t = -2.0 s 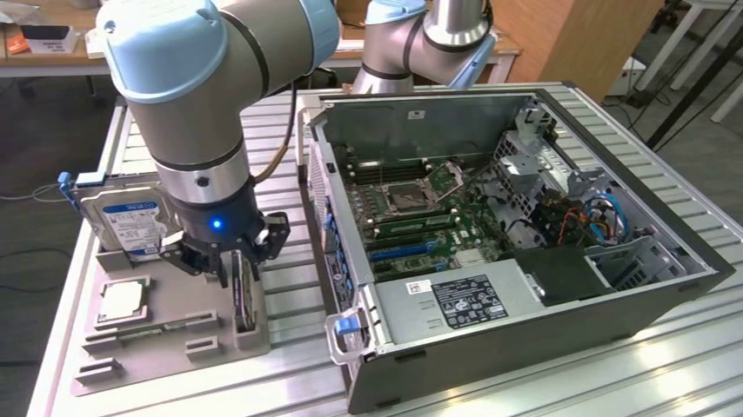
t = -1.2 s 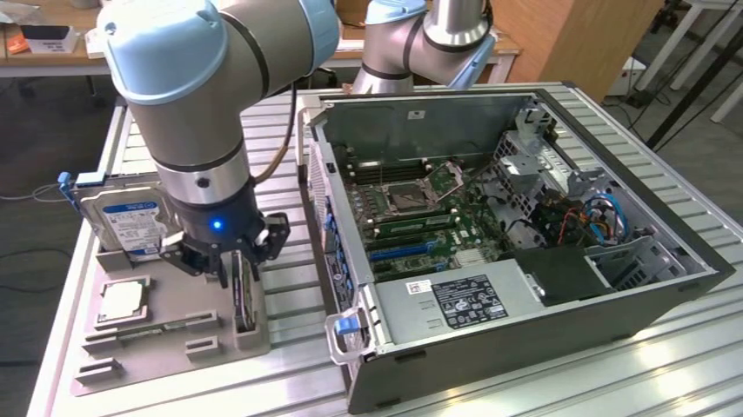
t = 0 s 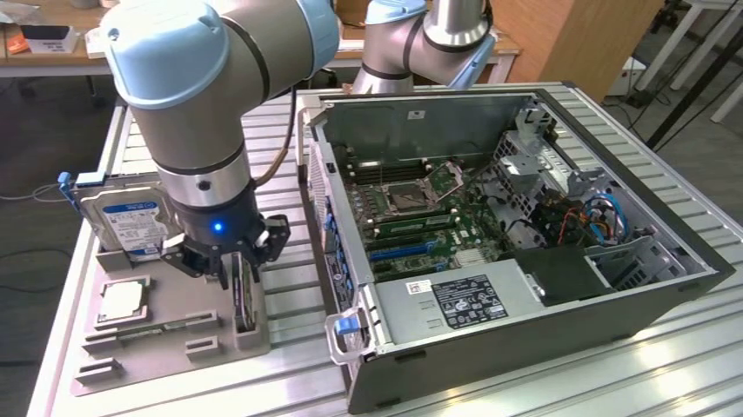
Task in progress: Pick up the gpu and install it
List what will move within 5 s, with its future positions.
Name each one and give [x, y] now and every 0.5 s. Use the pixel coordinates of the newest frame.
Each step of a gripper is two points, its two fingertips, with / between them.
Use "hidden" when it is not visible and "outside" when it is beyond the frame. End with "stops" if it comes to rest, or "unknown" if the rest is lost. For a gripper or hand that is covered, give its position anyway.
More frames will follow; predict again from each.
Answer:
graphics card: [243, 280] [243, 280] [243, 280] [243, 280] [243, 280] [243, 280] [243, 280] [243, 280] [240, 271] [237, 262] [234, 253]
gripper: [254, 278]/[225, 284] [254, 278]/[226, 285] [254, 279]/[226, 285] [254, 279]/[226, 285] [249, 280]/[232, 284] [247, 281]/[233, 284] [247, 281]/[233, 284] [247, 281]/[233, 284] [245, 269]/[230, 272] [243, 262]/[228, 265] [242, 254]/[226, 257]

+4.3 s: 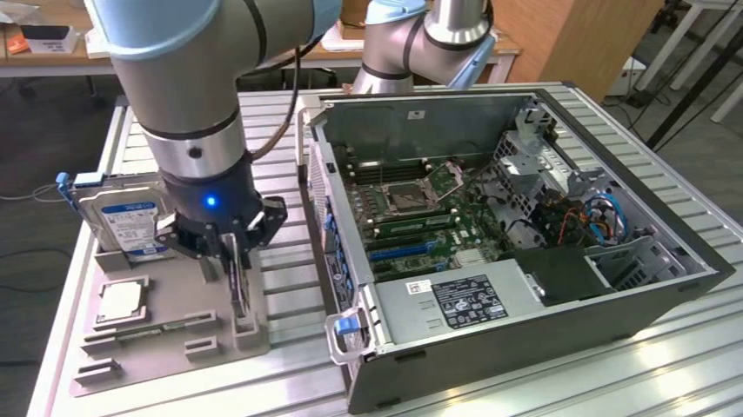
graphics card: [238, 265] [235, 257] [233, 248] [231, 239] [228, 227] [226, 214] [223, 200] [219, 185] [218, 170] [218, 158] [229, 153]
gripper: [244, 265]/[228, 268] [242, 257]/[226, 260] [241, 249]/[224, 252] [238, 237]/[221, 240] [235, 224]/[218, 227] [233, 212]/[215, 215] [230, 198]/[211, 201] [228, 184]/[208, 187] [226, 172]/[205, 174] [226, 162]/[205, 165] [236, 158]/[215, 161]

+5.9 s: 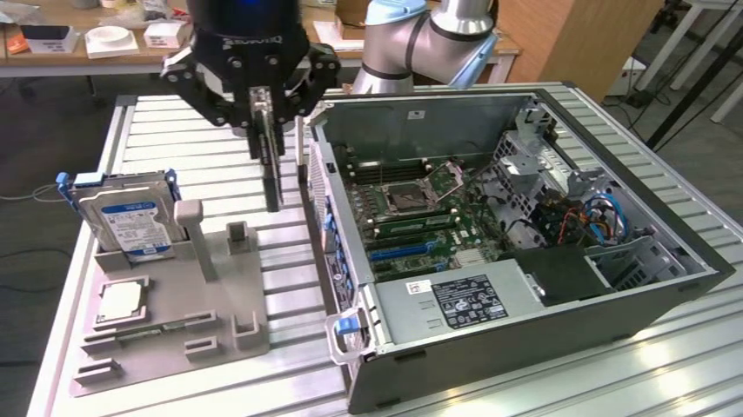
graphics card: [268, 147] [284, 144] [297, 142] [311, 142] [319, 142] [326, 142] [327, 142] [330, 142] [334, 142] [339, 141] [350, 141]
gripper: [272, 152]/[252, 154] [287, 149]/[268, 151] [295, 146]/[276, 148] [308, 145]/[290, 147] [322, 144]/[304, 145] [324, 143]/[306, 145] [324, 143]/[306, 145] [327, 143]/[309, 145] [333, 143]/[315, 144] [339, 142]/[321, 144] [347, 141]/[329, 143]

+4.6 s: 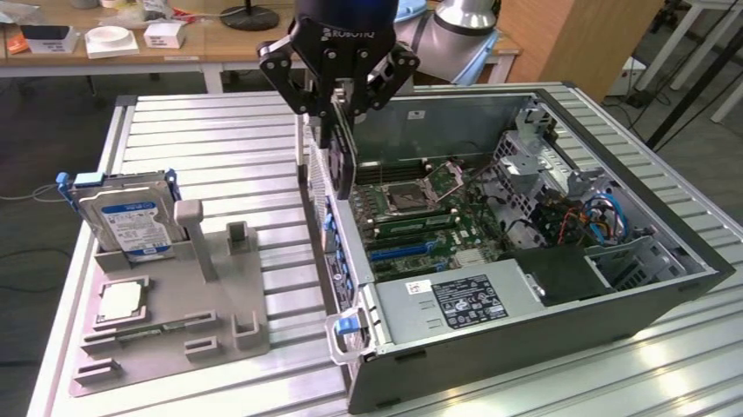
graphics card: [340, 141] [353, 140] [365, 140] [377, 139] [390, 138] [403, 137] [415, 134] [427, 132] [440, 130] [449, 128] [448, 123]
gripper: [340, 142]/[322, 144] [349, 141]/[332, 143] [361, 140]/[344, 142] [374, 139]/[358, 141] [388, 138]/[372, 140] [402, 137]/[386, 138] [415, 136]/[399, 137] [428, 135]/[413, 136] [443, 133]/[428, 134] [449, 129]/[435, 131] [448, 126]/[434, 127]

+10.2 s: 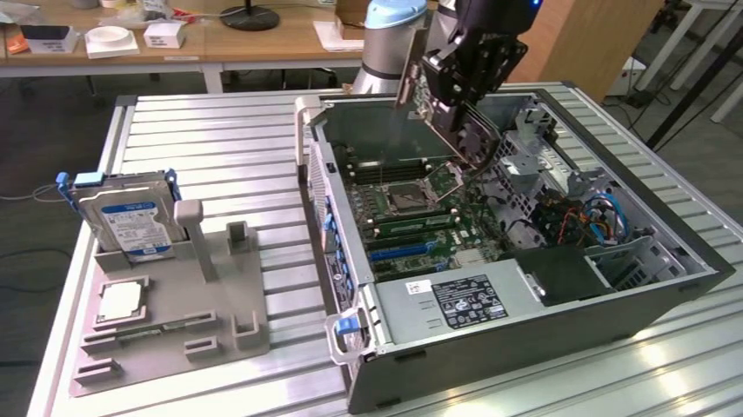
gripper: [455, 123]/[444, 127] [455, 124]/[444, 128] [454, 124]/[444, 129] [453, 125]/[445, 131] [454, 127]/[446, 133] [454, 129]/[447, 135] [455, 130]/[449, 137] [456, 131]/[452, 139] stops

